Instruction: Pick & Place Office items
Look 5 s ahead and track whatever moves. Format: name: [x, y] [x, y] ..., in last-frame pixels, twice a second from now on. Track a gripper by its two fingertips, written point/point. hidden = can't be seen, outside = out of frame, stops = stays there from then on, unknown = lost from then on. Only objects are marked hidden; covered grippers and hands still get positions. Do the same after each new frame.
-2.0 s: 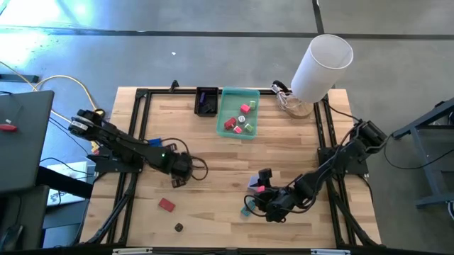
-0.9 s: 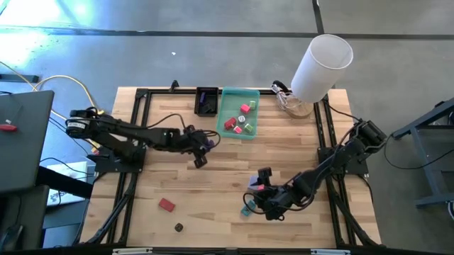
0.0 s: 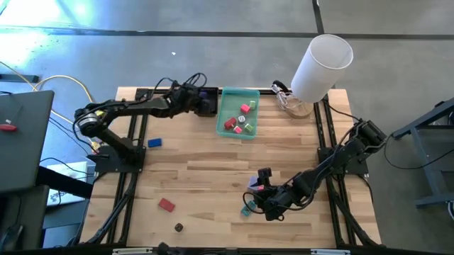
robot's left gripper: [200, 98]/[205, 100] [203, 101]/[208, 102] [204, 99]/[211, 101] [215, 103]/[220, 111] [217, 148]/[219, 159] [193, 176]/[192, 187] [185, 186]/[187, 196] [193, 203]/[191, 214] [193, 203]/[192, 216] [181, 219]/[186, 230] [178, 216]/[186, 225]

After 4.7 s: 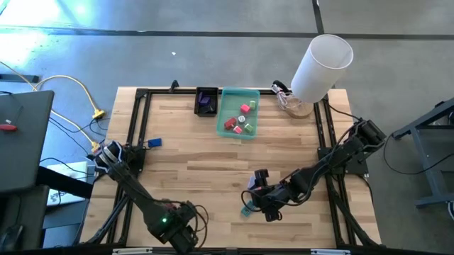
black and white cylinder: hidden hidden hidden hidden hidden hidden hidden hidden [221, 187] [225, 211] [227, 218]
robot's left gripper: [179, 220]/[186, 229] [178, 219]/[186, 227] [175, 222]/[183, 230] [177, 224]/[184, 232] [177, 225]/[185, 233] [178, 225]/[185, 232] [179, 225]/[183, 230] [192, 205]/[192, 211] [227, 181]/[227, 188] [223, 210]/[224, 215] [231, 216]/[230, 219]
robot's right gripper: [253, 203]/[250, 190] [252, 203]/[249, 190] [253, 206]/[250, 193] [253, 206]/[250, 193] [253, 206]/[250, 193] [253, 206]/[250, 193] [253, 206]/[250, 193] [252, 207]/[248, 194] [242, 216]/[238, 202] [251, 240]/[242, 227] [236, 221]/[231, 206]

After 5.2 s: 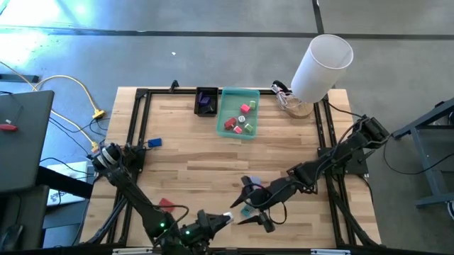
black and white cylinder: [228, 218] [234, 213] [236, 211] [238, 209] [239, 207] hidden hidden hidden hidden hidden hidden
robot's left gripper: [231, 218]/[230, 221] [237, 214]/[236, 216] [238, 211]/[237, 213] [238, 209]/[238, 211] [236, 200]/[237, 208] [236, 190]/[239, 201] [236, 195]/[238, 207] [233, 195]/[235, 207] stops
robot's right gripper: [237, 223]/[231, 208] [235, 221]/[229, 206] [233, 218]/[228, 203] [233, 215]/[230, 207] [233, 208]/[231, 201] [250, 157]/[252, 152] [251, 127]/[254, 123] [242, 118]/[244, 113] [240, 117]/[248, 108] [238, 116]/[248, 102] [242, 156]/[244, 137]

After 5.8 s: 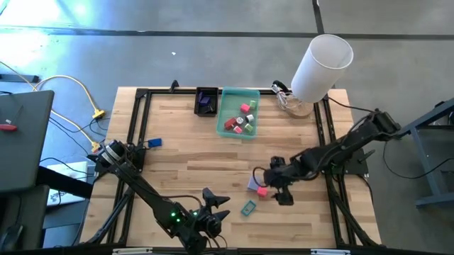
pink cube: [262, 191] [262, 191] [262, 191] [262, 191] hidden hidden [259, 194] [253, 208] stops
robot's left gripper: [230, 198]/[230, 211] [231, 195]/[231, 208] [231, 197]/[230, 210] [231, 198]/[230, 210] [231, 198]/[230, 211] [231, 198]/[230, 211] [233, 196]/[231, 207] [241, 190]/[237, 200] [248, 207]/[242, 216] [255, 208]/[247, 217] [257, 208]/[250, 216]
robot's right gripper: [270, 196]/[268, 178] [263, 205]/[263, 188] [261, 197]/[262, 180] [261, 200]/[262, 184] [262, 193]/[262, 188] [268, 187]/[268, 181] [259, 199]/[259, 192] [251, 213]/[248, 206] stops

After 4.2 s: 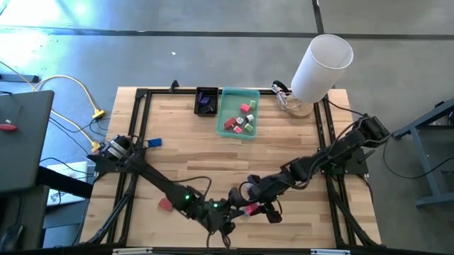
pink cube: [250, 208] [250, 208] [250, 208] [250, 208] [251, 209] [250, 210] [249, 210] [248, 209] [243, 204] [235, 179] [234, 135]
robot's left gripper: [251, 205]/[245, 213] [256, 209]/[248, 218] [257, 209]/[250, 216] [256, 209]/[249, 216] [258, 210]/[250, 218] [259, 210]/[252, 219] [258, 209]/[253, 215] [256, 208]/[252, 214] [253, 204]/[250, 210] [240, 182]/[238, 190] [235, 125]/[236, 132]
robot's right gripper: [250, 214]/[247, 208] [250, 214]/[247, 207] [250, 214]/[248, 207] [249, 214]/[246, 207] [250, 214]/[247, 208] [247, 214]/[244, 207] [247, 214]/[244, 207] [248, 218]/[241, 200] [249, 207]/[245, 187] [255, 203]/[254, 183] [258, 208]/[256, 187]

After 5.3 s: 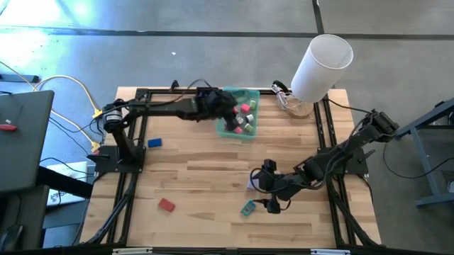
pink cube: [233, 110] [231, 96] [229, 93] [229, 99] [230, 101] stops
robot's left gripper: [234, 106]/[238, 112] [229, 93]/[234, 96] [230, 89]/[235, 92] [230, 95]/[237, 100] [238, 95]/[244, 105] [216, 160]/[214, 175] [195, 185]/[193, 200] [198, 179]/[196, 193] [196, 160]/[196, 174] [190, 150]/[187, 164] [169, 146]/[172, 160]
robot's right gripper: [253, 200]/[252, 180] [251, 207]/[247, 187] [258, 214]/[254, 193] [256, 213]/[252, 192] [257, 213]/[252, 192] [257, 209]/[255, 188] [259, 213]/[257, 192] [250, 199]/[246, 178] [244, 166]/[238, 145] [240, 144]/[236, 126] [238, 147]/[235, 129]

